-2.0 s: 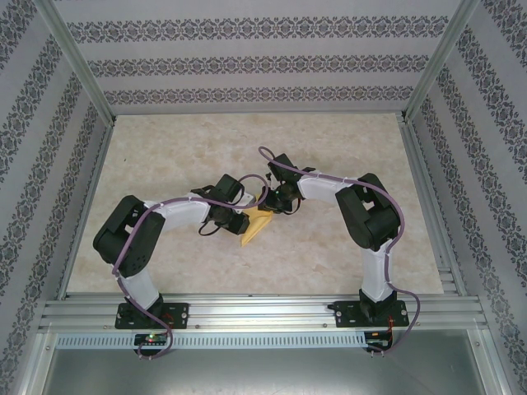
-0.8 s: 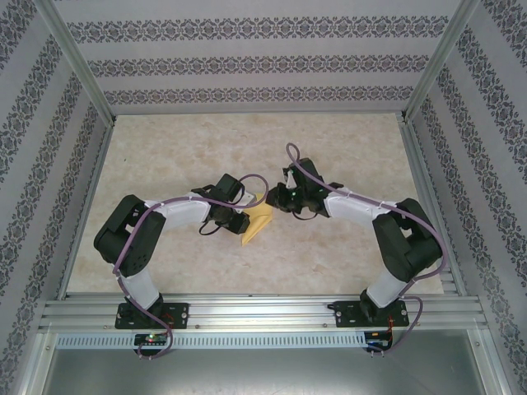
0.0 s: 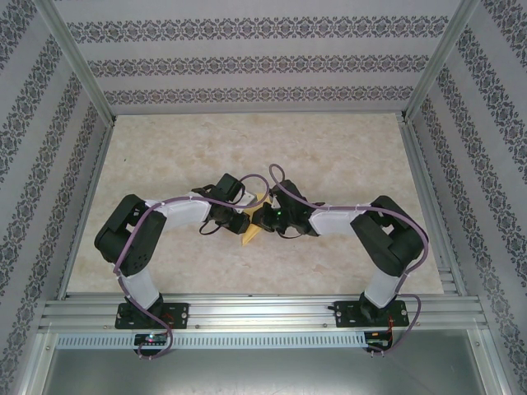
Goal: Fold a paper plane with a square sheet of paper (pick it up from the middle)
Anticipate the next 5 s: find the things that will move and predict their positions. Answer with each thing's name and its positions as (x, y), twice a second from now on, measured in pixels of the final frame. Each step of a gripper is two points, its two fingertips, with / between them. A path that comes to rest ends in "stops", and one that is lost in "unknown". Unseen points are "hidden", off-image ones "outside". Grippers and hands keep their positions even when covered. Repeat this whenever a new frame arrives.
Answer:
robot's left gripper: (243, 226)/(245, 227) (243, 226)/(245, 227) (244, 225)/(246, 227) (244, 225)/(246, 227) (244, 225)/(246, 226) (244, 225)/(246, 226) (243, 224)/(246, 226) (236, 216)/(245, 220) (250, 228)/(254, 229) (250, 237)/(253, 238) (250, 236)/(253, 236)
robot's right gripper: (251, 223)/(252, 223) (252, 227)/(253, 228) (259, 217)/(261, 218) (262, 220)/(264, 221) (265, 217)/(267, 218) (258, 215)/(260, 216) (257, 222)/(258, 223) stops

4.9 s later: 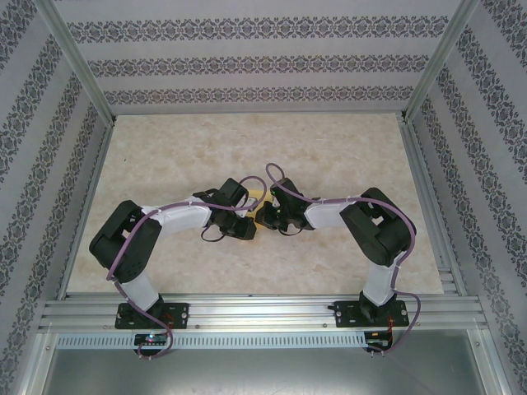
robot's left gripper: (250, 236)/(253, 236) (249, 236)/(252, 237) (251, 227)/(254, 227) (252, 232)/(253, 231) (248, 233)/(249, 232) (246, 229)/(249, 228) (255, 229)/(257, 229) (251, 237)/(253, 236) (246, 235)/(248, 235) (243, 237)/(245, 237) (240, 238)/(241, 238)

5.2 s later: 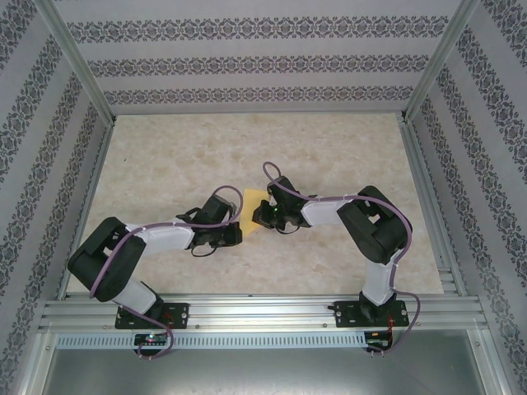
robot's left gripper: (238, 239)/(239, 239) (231, 245)/(232, 244) (235, 236)/(237, 236) (243, 236)/(245, 236) (243, 236)/(244, 236) (243, 236)/(243, 236) (241, 235)/(242, 235) (241, 236)/(242, 236) (241, 235)/(242, 235) (239, 236)/(241, 236) (244, 228)/(248, 227)
robot's right gripper: (254, 221)/(255, 221) (254, 221)/(255, 221) (254, 221)/(255, 221) (254, 221)/(255, 221) (253, 220)/(255, 221) (248, 220)/(250, 220) (248, 225)/(249, 226) (260, 212)/(261, 213) (266, 201)/(268, 203) (252, 216)/(254, 217) (253, 216)/(254, 217)

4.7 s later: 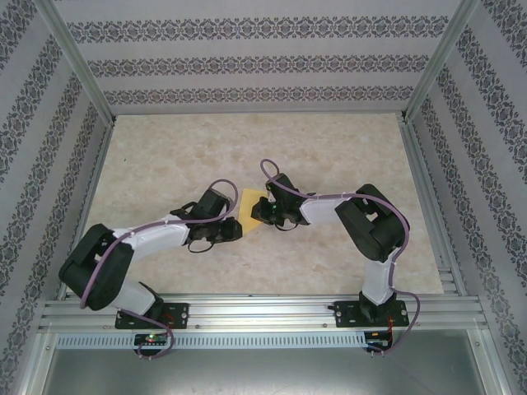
yellow folded paper: (252, 211) (251, 210) (250, 210) (250, 210) (251, 215) stops
robot's left gripper: (235, 235)/(240, 234) (247, 234)/(249, 233) (237, 237)/(240, 236) (229, 245)/(232, 244) (227, 224)/(232, 222) (233, 229)/(236, 228) (246, 228)/(249, 227) (244, 228)/(246, 228) (242, 232)/(243, 232) (239, 232)/(243, 231) (234, 234)/(245, 235)
robot's right gripper: (252, 216)/(254, 217) (253, 217)/(254, 217) (251, 216)/(253, 217) (251, 216)/(253, 217) (251, 219)/(253, 220) (257, 222)/(262, 223) (269, 220)/(277, 223) (261, 221)/(270, 225) (257, 222)/(266, 227) (252, 220)/(257, 222) (251, 221)/(255, 223)

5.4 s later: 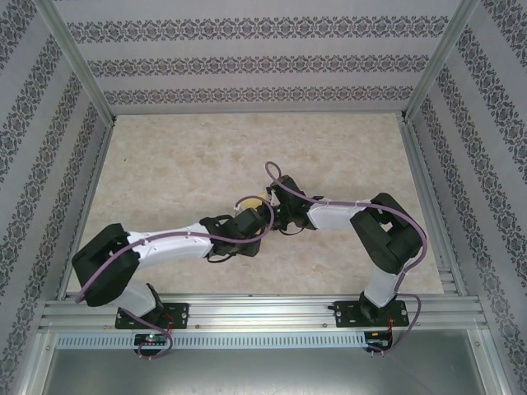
robot's left gripper: (242, 242)/(254, 244) (242, 238)/(252, 240) (239, 242)/(249, 243) (241, 243)/(244, 243) (239, 244)/(240, 245) (240, 240)/(240, 240) stops
robot's right gripper: (251, 221)/(255, 223) (253, 219)/(257, 221) (253, 218)/(255, 220) (253, 218)/(255, 220) (253, 218)/(256, 220) (256, 209)/(263, 213) (251, 214)/(256, 215) (241, 217)/(244, 218) stops

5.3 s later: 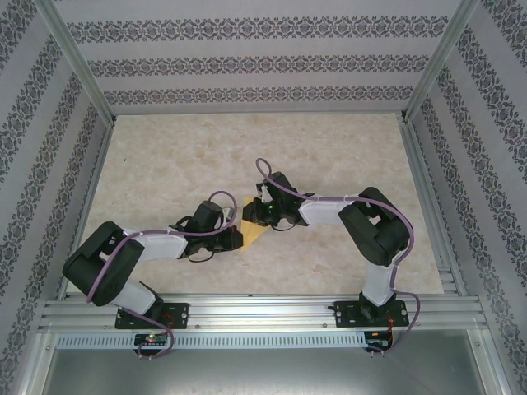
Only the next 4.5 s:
robot's left gripper: (243, 243)/(243, 242) (242, 243)/(245, 242) (242, 242)/(244, 242) (231, 242)/(237, 240) (223, 237)/(228, 235) (245, 235)/(248, 233) (248, 232)/(251, 231) (246, 238)/(249, 236) (247, 240)/(251, 238) (248, 246)/(251, 244)

